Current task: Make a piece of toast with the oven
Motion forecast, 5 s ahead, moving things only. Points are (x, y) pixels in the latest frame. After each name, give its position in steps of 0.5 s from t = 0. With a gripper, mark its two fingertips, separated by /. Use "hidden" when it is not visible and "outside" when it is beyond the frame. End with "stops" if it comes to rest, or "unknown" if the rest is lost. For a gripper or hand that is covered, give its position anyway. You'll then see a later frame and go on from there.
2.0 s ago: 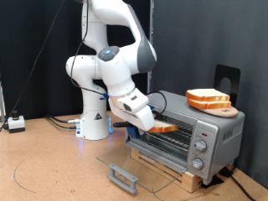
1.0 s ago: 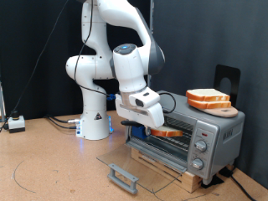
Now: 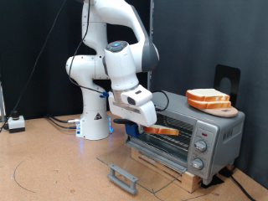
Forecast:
slice of bread: (161, 129) (160, 127) (158, 127) (155, 127) (156, 127) (162, 125) (167, 123) (165, 126) (164, 128) stops
black spatula with blue grip block: (139, 128) (139, 127) (136, 127) (129, 128) (129, 127) (137, 125) (145, 123) (131, 125) (116, 124) (112, 119) (111, 105)
gripper: (139, 132)/(131, 128) (143, 128)/(135, 125) (135, 131)/(128, 127) (128, 132)/(120, 128) (129, 131)/(122, 128) (140, 126)/(133, 123) (147, 126)/(140, 123) (131, 130)/(124, 125) (112, 129)/(106, 124) (112, 124)/(106, 120) (112, 105)/(106, 103)

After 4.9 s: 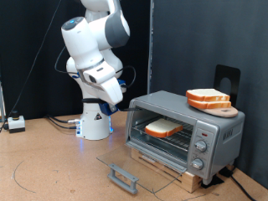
black spatula with blue grip block: (111, 107) (111, 96) (123, 89) (140, 82) (147, 76) (152, 79) (157, 83) (158, 89) (157, 92) stops
gripper: (112, 110)/(106, 107) (109, 94)/(104, 92) (124, 91)/(118, 89) (143, 84)/(136, 82) (151, 78)/(143, 75) (162, 75)/(155, 72) (161, 84)/(155, 81) (164, 89)/(155, 84) (170, 84)/(157, 79) (168, 70)/(154, 66) (156, 76)/(145, 71)

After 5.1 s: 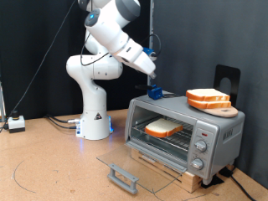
gripper: (152, 77)/(141, 72) (134, 82)/(125, 76) (120, 84)/(111, 78) (119, 96)/(118, 85) (106, 113)/(116, 98) (98, 124)/(112, 105) (89, 139)/(102, 119) (91, 142)/(103, 121) (80, 154)/(93, 133) (78, 162)/(90, 142) (90, 165)/(100, 145)

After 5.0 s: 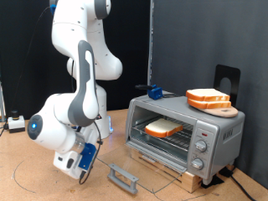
glass oven door with grey handle: (140, 168) (140, 168) (141, 160) (145, 152) (150, 144) (155, 136) (160, 132) stops
gripper: (90, 165)/(100, 145) (104, 162)/(112, 142) (106, 148)/(110, 127) (110, 136)/(113, 114) (120, 123)/(121, 102) (134, 115)/(138, 94) (143, 116)/(148, 96) (130, 119)/(136, 99) (120, 121)/(127, 100) (110, 125)/(116, 103) (107, 131)/(113, 108)

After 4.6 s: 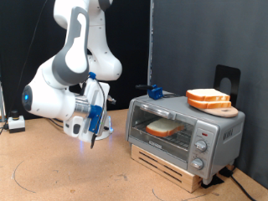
gripper: (107, 127)/(114, 105) (111, 127)/(116, 103) (132, 125)/(132, 101) (143, 139)/(145, 114) (155, 152)/(157, 125) (161, 165)/(165, 140) (164, 164)/(166, 139) (171, 172)/(172, 147) (175, 179)/(177, 154) (180, 181)/(181, 157) (188, 178)/(189, 154)

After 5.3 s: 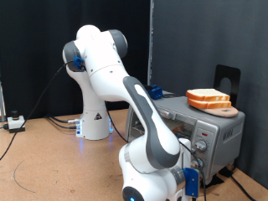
gripper: (192, 177)/(193, 154) (196, 175)/(197, 154) (197, 169)/(197, 160) (197, 169)/(197, 160) (197, 171)/(197, 158) (197, 176)/(197, 153) (196, 176)/(197, 155) (196, 168)/(197, 162) (197, 167)/(196, 164) stops

